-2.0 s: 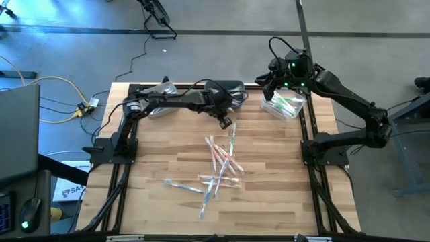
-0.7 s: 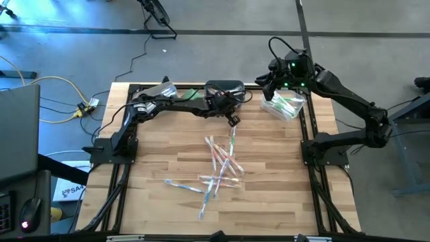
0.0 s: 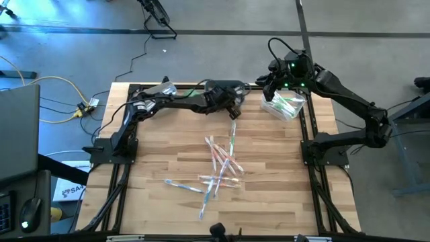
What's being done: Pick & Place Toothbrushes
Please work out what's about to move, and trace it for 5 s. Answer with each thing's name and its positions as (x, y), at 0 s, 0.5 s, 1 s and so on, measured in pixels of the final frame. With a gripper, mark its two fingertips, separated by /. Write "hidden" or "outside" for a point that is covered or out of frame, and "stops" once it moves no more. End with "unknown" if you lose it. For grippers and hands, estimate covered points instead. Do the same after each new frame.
robot's left gripper: (235, 99)/(235, 99) (235, 98)/(235, 98) (235, 97)/(235, 97) (227, 92)/(227, 92) (231, 107)/(231, 107) (222, 101)/(222, 101) (207, 98)/(207, 98) (192, 98)/(192, 98) (171, 100)/(171, 100) (157, 100)/(157, 100) (156, 100)/(156, 100)

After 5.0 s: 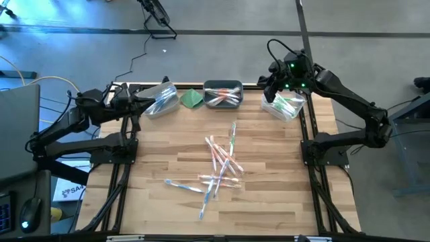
robot's right gripper: (257, 85)/(258, 83) (254, 79)/(256, 78) (247, 81)/(248, 81) (239, 93)/(239, 93) (235, 104)/(235, 104) (233, 122)/(233, 122) (233, 127)/(237, 125) (232, 127)/(236, 125) (234, 128)/(238, 127) (235, 128)/(236, 127) (230, 124)/(230, 124)

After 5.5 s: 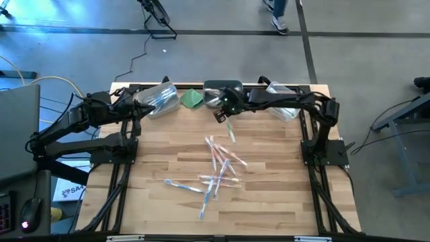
green and white wrapped toothbrush: (229, 127) (234, 113) (263, 97) (275, 96) (279, 98) (281, 101) (282, 102) stops
robot's right gripper: (223, 110)/(223, 110) (229, 92)/(229, 92) (258, 83)/(258, 83) (275, 71)/(275, 71) (279, 71)/(279, 71) (281, 77)/(281, 77) (279, 80)/(279, 80) (279, 85)/(283, 81) (271, 77)/(275, 72) (237, 91)/(240, 88) (232, 92)/(234, 89)

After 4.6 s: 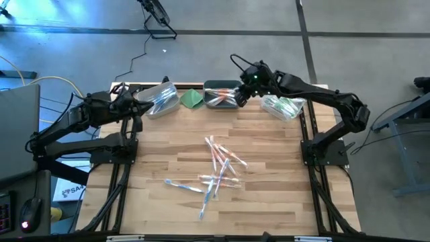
robot's left gripper: (154, 104)/(154, 104) (156, 101)/(156, 101) (155, 101)/(155, 101) (161, 96)/(161, 96) (182, 115)/(182, 115) (178, 136)/(178, 136) (173, 155)/(173, 155) (182, 168)/(182, 168) (187, 170)/(187, 170) (187, 170)/(187, 170) (185, 174)/(185, 174)
robot's right gripper: (236, 91)/(239, 88) (231, 89)/(233, 87) (233, 72)/(233, 72) (235, 65)/(235, 65) (240, 67)/(240, 67) (240, 67)/(240, 67) (240, 68)/(241, 68) (242, 67)/(242, 67) (242, 68)/(242, 68) (242, 68)/(242, 68) (243, 72)/(243, 72)

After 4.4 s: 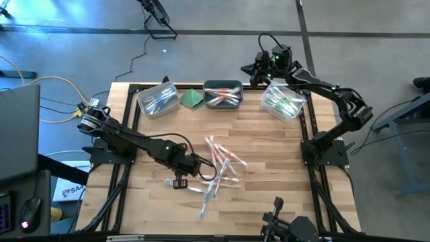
blue and white wrapped toothbrush: (184, 186) (184, 186) (184, 186) (184, 186) (184, 186) (184, 186) (184, 186) (183, 186) (183, 186) (182, 185) (174, 187)
robot's left gripper: (187, 170)/(187, 170) (187, 171)/(187, 171) (186, 186)/(186, 186) (189, 188)/(189, 188) (186, 184)/(186, 189) (187, 184)/(186, 190) (185, 183)/(184, 189) (182, 184)/(182, 189) (181, 184)/(181, 189) (179, 187)/(179, 188) (170, 189)/(170, 190)
robot's right gripper: (242, 68)/(242, 68) (243, 71)/(243, 71) (243, 74)/(243, 74) (243, 74)/(243, 74) (244, 75)/(244, 75) stops

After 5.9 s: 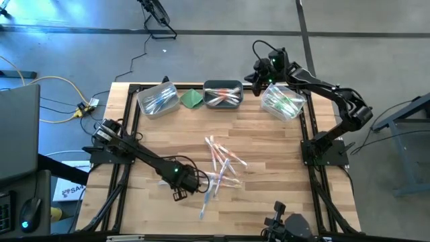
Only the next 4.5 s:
blue and white wrapped toothbrush: (178, 184) (180, 181) (182, 169) (178, 148) (170, 122) (162, 105) stops
robot's left gripper: (176, 181)/(176, 181) (180, 175)/(180, 176) (181, 167)/(181, 167) (181, 149)/(181, 150) (170, 116)/(170, 116) (158, 90)/(159, 90) (158, 93)/(158, 93) (157, 100)/(158, 100) stops

